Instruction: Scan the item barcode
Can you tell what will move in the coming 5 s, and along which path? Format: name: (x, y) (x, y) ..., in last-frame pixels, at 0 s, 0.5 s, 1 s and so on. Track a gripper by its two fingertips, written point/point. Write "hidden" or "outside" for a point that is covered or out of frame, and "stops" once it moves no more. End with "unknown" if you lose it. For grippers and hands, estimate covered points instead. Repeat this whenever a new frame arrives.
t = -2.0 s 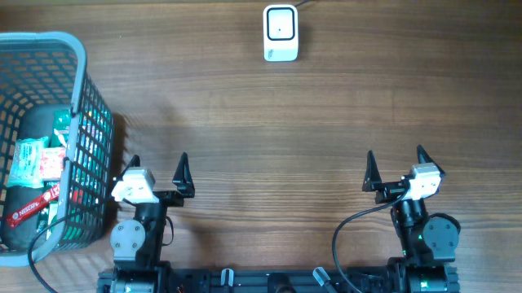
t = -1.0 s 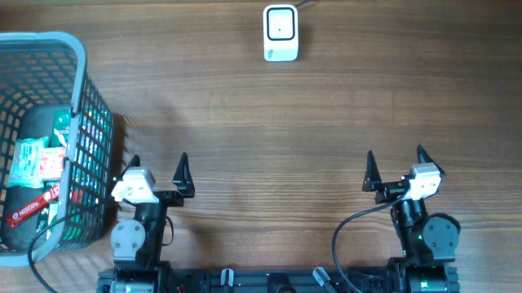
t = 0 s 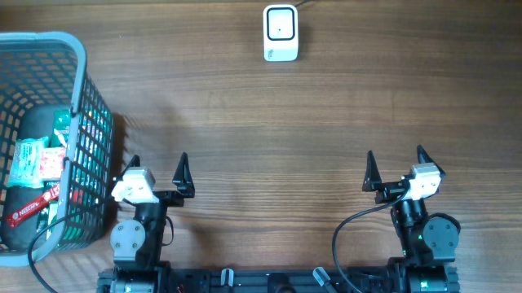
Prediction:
jar with green lid: hidden hidden hidden hidden hidden hidden hidden hidden hidden (41, 173) (28, 92)
robot's left gripper: (140, 157)/(182, 155) (148, 156)/(189, 158) (131, 151)/(179, 151) (110, 119)/(153, 100) (8, 184)/outside (49, 224)/(29, 185) (71, 242)/(61, 204) (86, 245)/(81, 215) (81, 238)/(80, 216) (49, 204)/(46, 178) outside

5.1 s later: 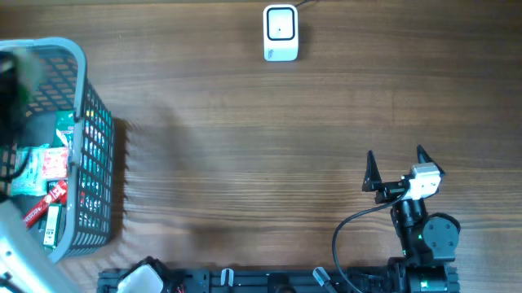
jar with green lid: (24, 72) (179, 100) (268, 135) (277, 151) stops
robot's left gripper: (16, 88)/(15, 57) (211, 79)/(236, 66) (253, 131)/(278, 130) (268, 143)/(295, 155) (260, 126)/(298, 143) (133, 76)/(181, 65) (13, 106)/(37, 56) (33, 164)/(42, 120) (52, 181)/(63, 143) (56, 184)/(63, 154) (51, 173)/(54, 160)

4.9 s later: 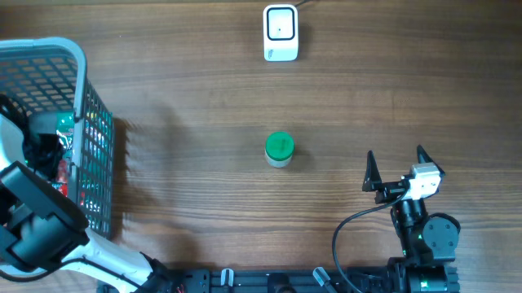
small red and white packet: (59, 164) (20, 142) (121, 85) (180, 122) (231, 154) stops
robot's left gripper: (57, 177)/(61, 165) (13, 151)/(15, 134) (113, 87)/(124, 71) (218, 132)/(233, 128) (211, 161)/(248, 156) (163, 90)/(213, 83) (1, 145)/outside (51, 203)/(31, 165) (76, 231)/(56, 200) (67, 246)/(44, 220) (68, 239)/(61, 231)

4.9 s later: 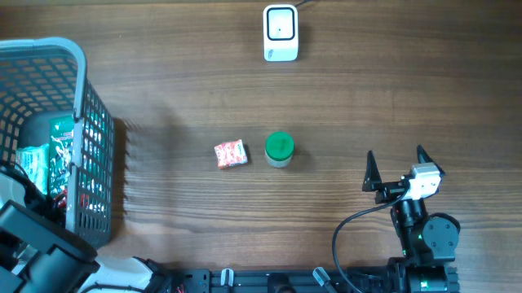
grey plastic basket: (49, 155) (50, 154) (53, 152) (65, 148) (70, 146) stops
red Nescafe stick: (42, 212) (47, 213) (59, 213) (84, 209) (93, 208) stops
light teal wipes pack: (30, 170) (30, 170) hidden hidden hidden hidden hidden (69, 167) stops
dark green gloves bag: (64, 171) (67, 171) (83, 169) (99, 166) (104, 165) stops
robot's left gripper: (69, 242)/(59, 231) (13, 193)/(8, 186) (61, 189)/(57, 155) (101, 168)/(115, 130) (85, 180)/(96, 141) (72, 190)/(79, 149) stops

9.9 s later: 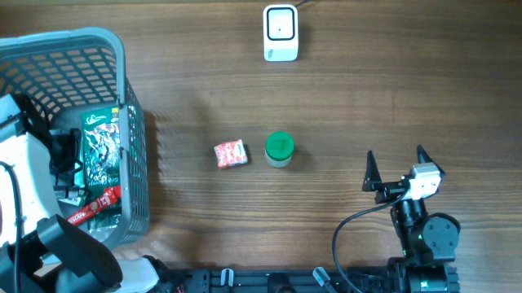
slim green and white box: (67, 198) (67, 198) (67, 198) (67, 198) (67, 198) (67, 198) hidden hidden (165, 89) (203, 105) (241, 121)
red Nescafe stick: (93, 208) (93, 208) (93, 208) (93, 208) (93, 208) (93, 208) (93, 210) (91, 214) hidden hidden (84, 218)
robot's left gripper: (74, 191)/(77, 150) (74, 191)/(77, 150) (74, 191)/(77, 150) (76, 191)/(79, 150) (80, 185)/(87, 144) (64, 216)/(74, 177) (68, 199)/(69, 192) (57, 175)/(59, 166) (86, 113)/(91, 101) (240, 110)/(249, 104) (216, 112)/(251, 88)

